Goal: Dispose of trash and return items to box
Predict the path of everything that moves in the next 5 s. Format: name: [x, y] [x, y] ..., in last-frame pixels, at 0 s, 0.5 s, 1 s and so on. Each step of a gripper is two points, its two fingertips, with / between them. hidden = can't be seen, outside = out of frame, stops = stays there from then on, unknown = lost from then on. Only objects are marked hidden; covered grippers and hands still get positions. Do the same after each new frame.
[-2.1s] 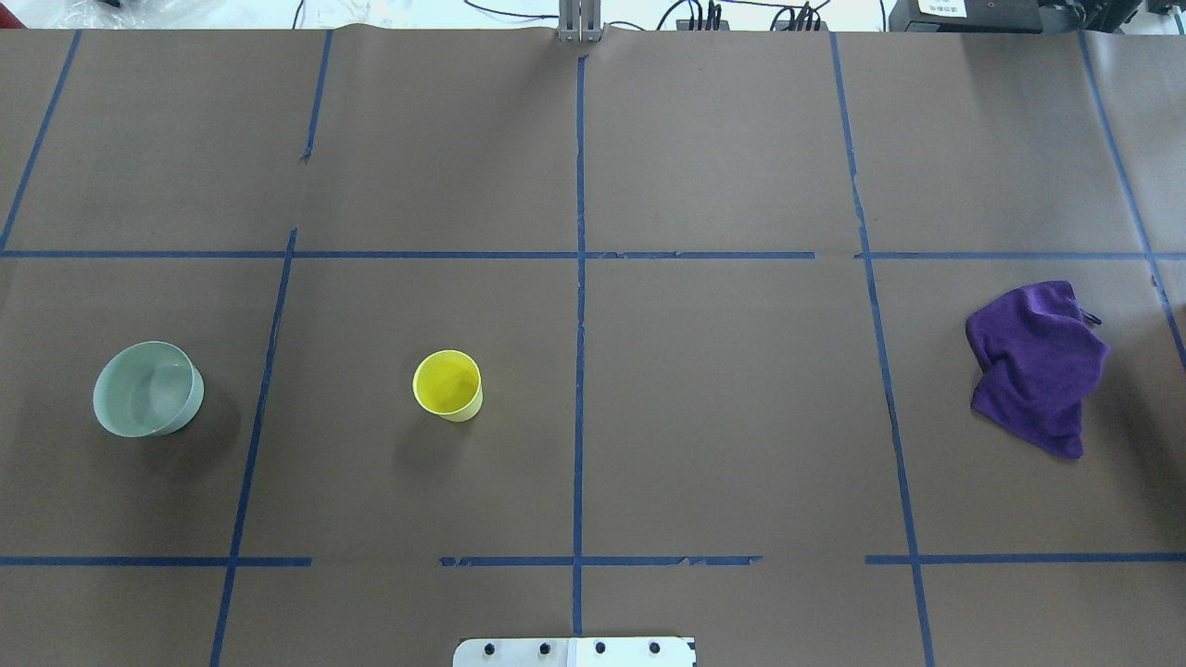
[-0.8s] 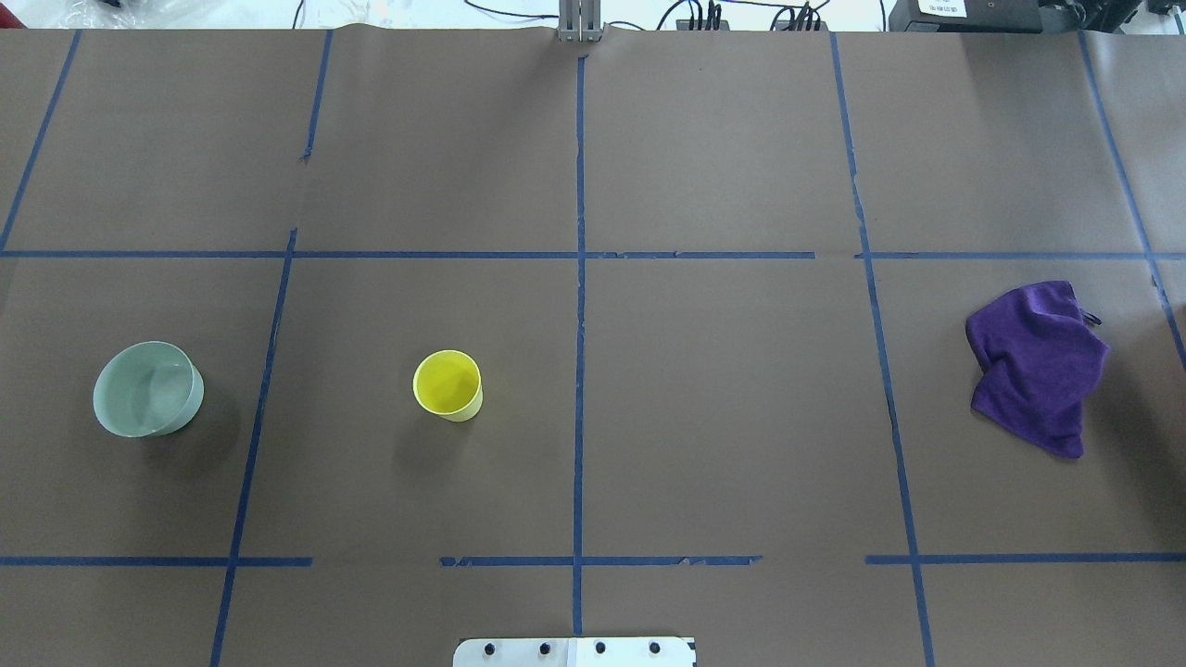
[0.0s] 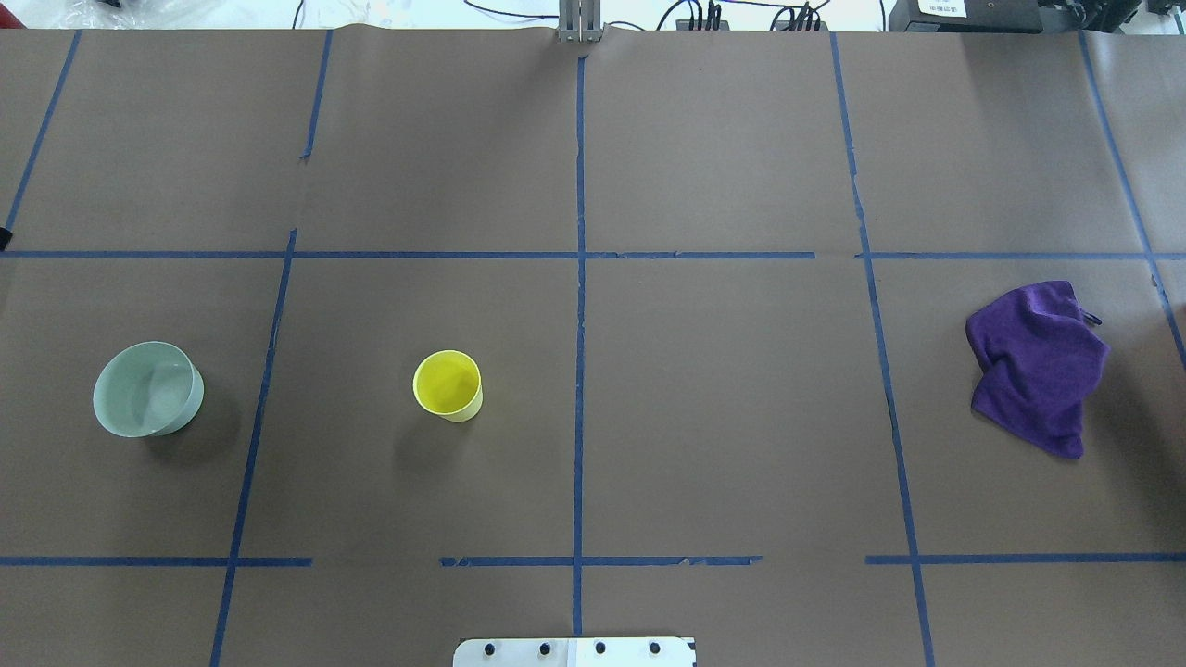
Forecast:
yellow cup: [448, 385] [448, 385] [448, 385] [448, 385] [448, 385] [448, 385] [345, 348] [231, 308] [118, 267] hidden hidden
robot's left gripper: [10, 243]/[69, 261] [262, 336]/[322, 341] [362, 387]/[434, 384] [372, 393]/[446, 391] [375, 392]/[446, 392] [387, 392]/[445, 392] [420, 393]/[425, 392] [357, 311]/[360, 311] [131, 266]/[134, 266] outside outside

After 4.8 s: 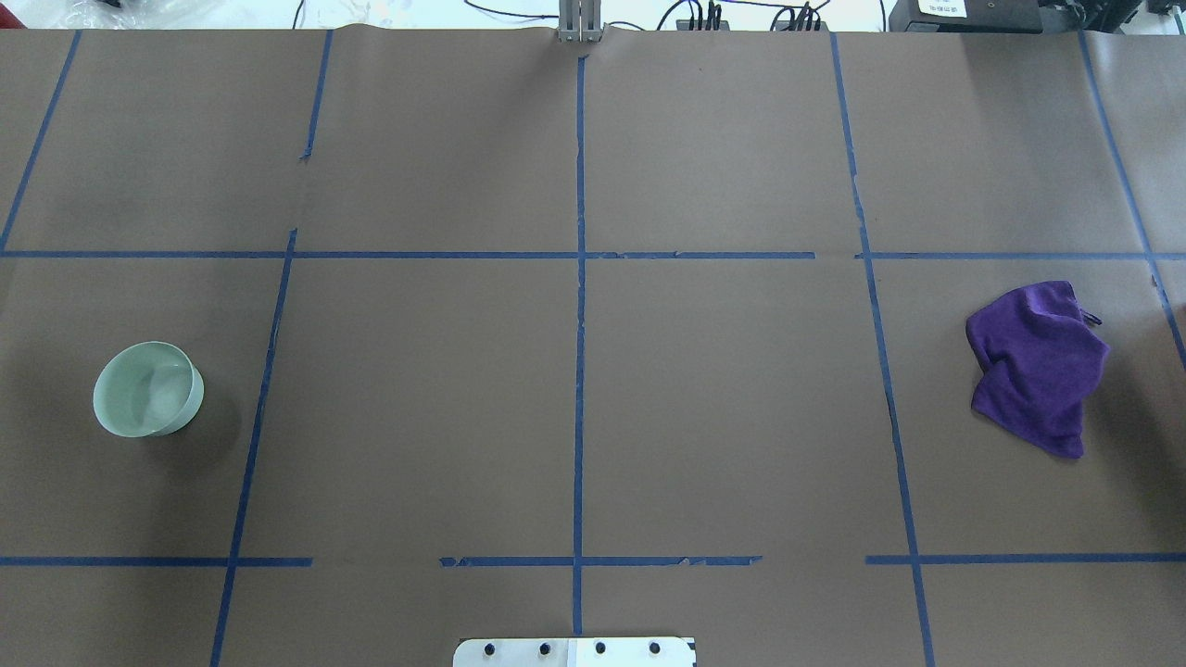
robot's right gripper: outside outside outside outside outside [1179, 236]/outside [1115, 240]/[1176, 231] [1072, 276]/[1132, 285] [1061, 320]/[1118, 339] [1049, 347]/[1086, 361] [1064, 349]/[1066, 350]

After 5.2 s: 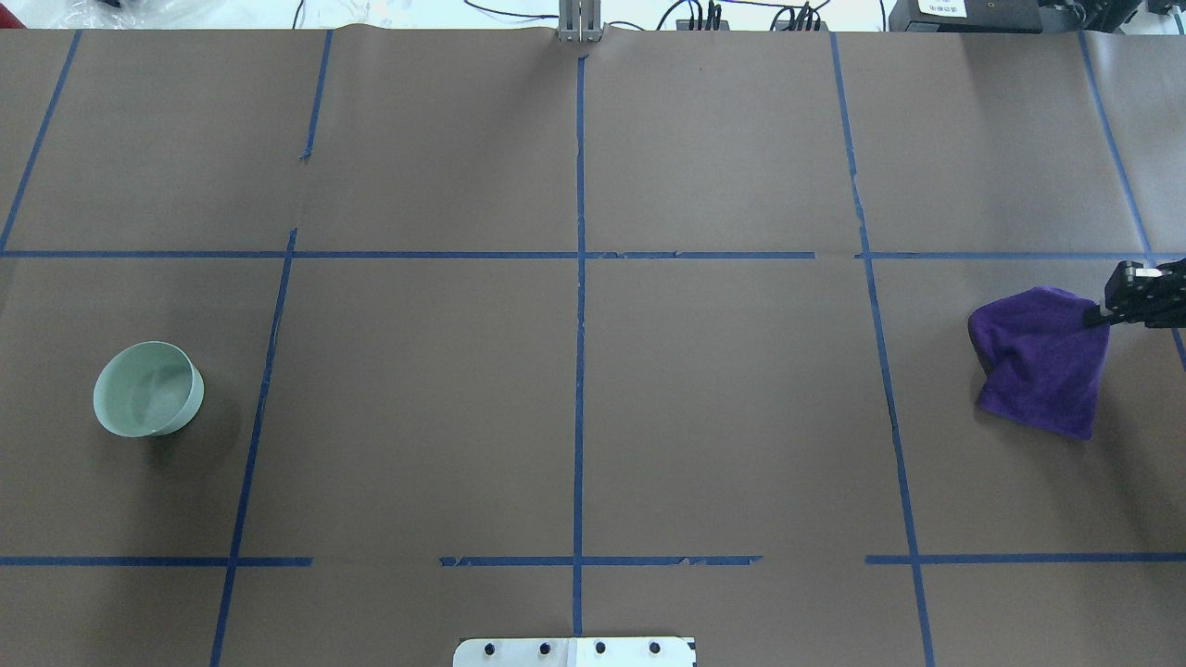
purple cloth: [1041, 361] [1109, 291] [1180, 285] hidden hidden hidden hidden hidden hidden hidden hidden
pale green bowl: [148, 389] [148, 389] [148, 389] [148, 389] [148, 389] [148, 389] [148, 389] [151, 389] [137, 382] [106, 369] hidden
robot's left gripper: outside [65, 299]/[119, 294] [90, 309]/[145, 305] [96, 312]/[151, 309] [96, 311]/[151, 308] [88, 346]/[144, 347] [92, 398]/[147, 402] [108, 396]/[135, 397] [121, 390]/[123, 390] [16, 338]/[17, 338] outside
robot's right gripper: [1085, 321]/[1087, 322] outside outside outside outside outside outside outside outside outside outside

